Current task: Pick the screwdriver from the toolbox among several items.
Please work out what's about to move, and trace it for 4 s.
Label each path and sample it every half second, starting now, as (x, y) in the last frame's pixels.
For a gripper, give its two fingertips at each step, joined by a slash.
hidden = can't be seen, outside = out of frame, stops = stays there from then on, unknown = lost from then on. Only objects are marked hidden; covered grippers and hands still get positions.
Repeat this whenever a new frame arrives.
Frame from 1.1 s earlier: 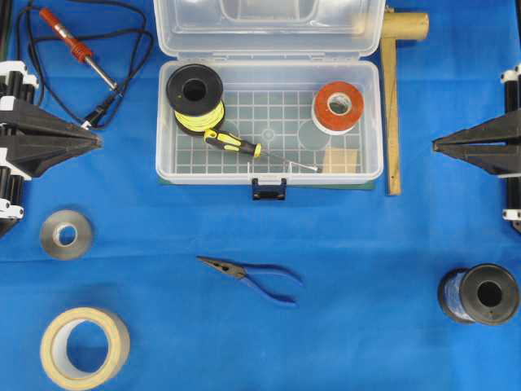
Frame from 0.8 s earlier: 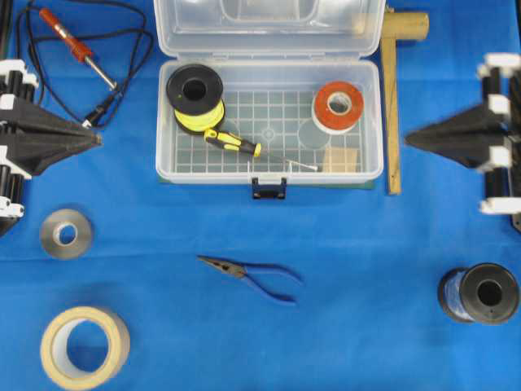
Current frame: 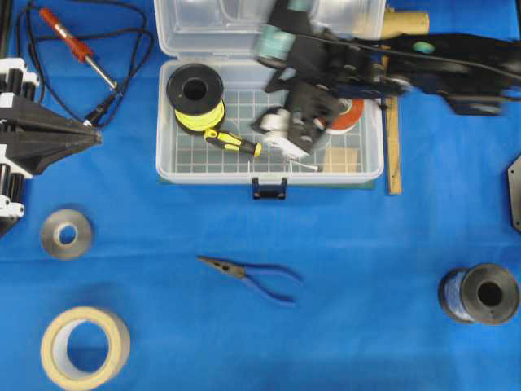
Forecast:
yellow and black screwdriver: (260, 151) (259, 151) (256, 147) (263, 130) (265, 161) (259, 223) (264, 239) stops
robot's left gripper: (92, 138)/(92, 144) (92, 138)/(92, 144) (83, 136)/(83, 141) (79, 129)/(78, 134) (76, 128)/(76, 133) (69, 125)/(68, 130) (69, 121)/(69, 126) stops
robot's right gripper: (248, 128)/(270, 87) (226, 142)/(250, 109) (228, 148)/(243, 129) (231, 138)/(243, 123) (232, 170)/(243, 150) (225, 233)/(236, 215) (230, 243)/(243, 222) (242, 212)/(266, 168) (344, 174)/(361, 123)

